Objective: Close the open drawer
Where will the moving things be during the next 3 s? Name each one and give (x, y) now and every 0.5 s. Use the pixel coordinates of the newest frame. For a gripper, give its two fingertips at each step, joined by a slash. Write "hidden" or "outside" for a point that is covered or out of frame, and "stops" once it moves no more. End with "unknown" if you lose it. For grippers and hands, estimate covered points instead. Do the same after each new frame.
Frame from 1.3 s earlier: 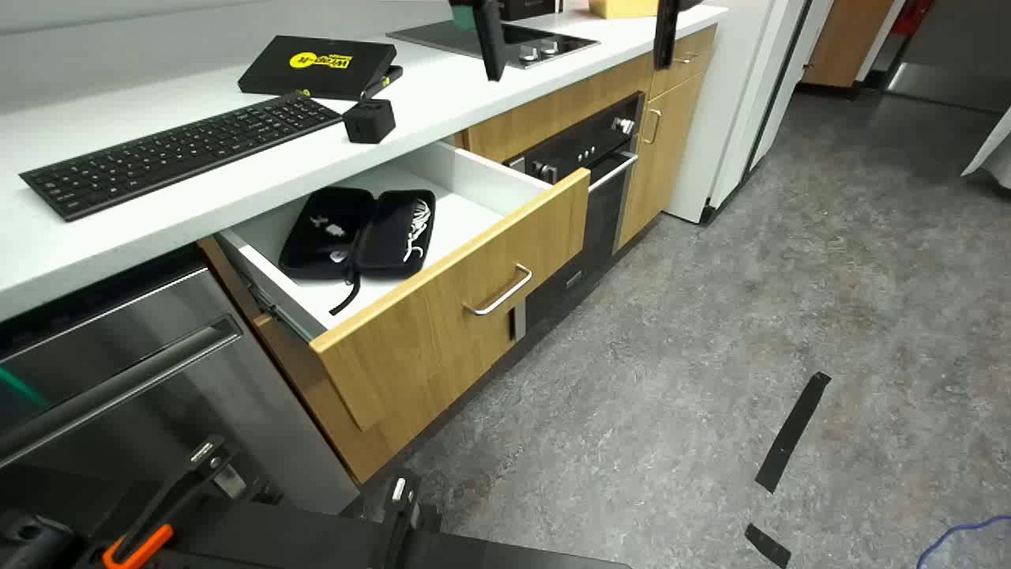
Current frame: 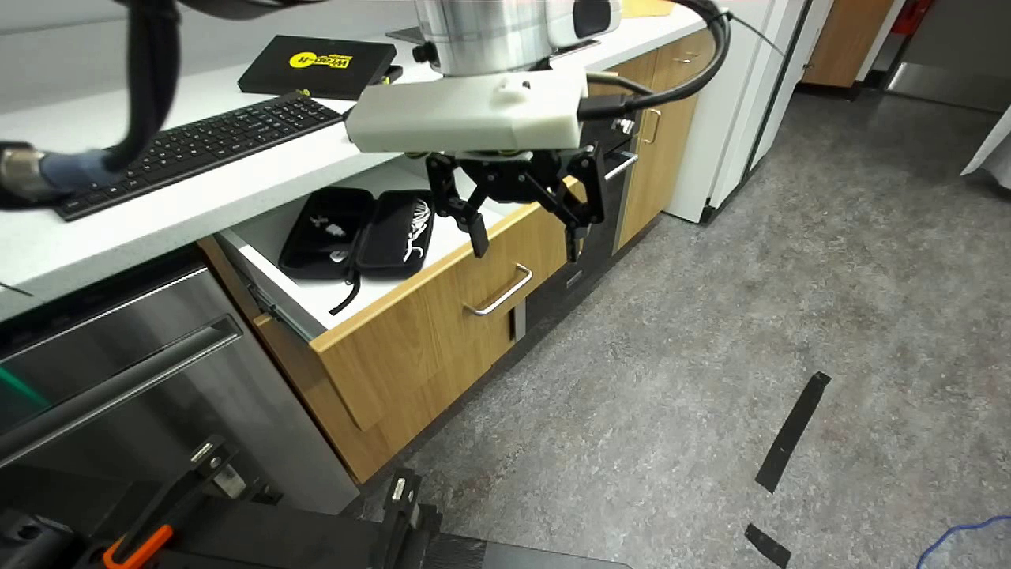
wooden drawer with metal handle: (411, 269) (411, 269) (411, 269) (411, 269) (399, 262) (364, 238) (350, 229)
black zippered case: (357, 232) (357, 232) (357, 232) (357, 232) (348, 226) (318, 206) (306, 197)
robot gripper: (480, 254)/(573, 259) (506, 262)/(596, 268) (559, 287)/(637, 300) (563, 299)/(628, 314) (532, 287)/(590, 305) (475, 266)/(529, 283) (459, 267)/(511, 283)

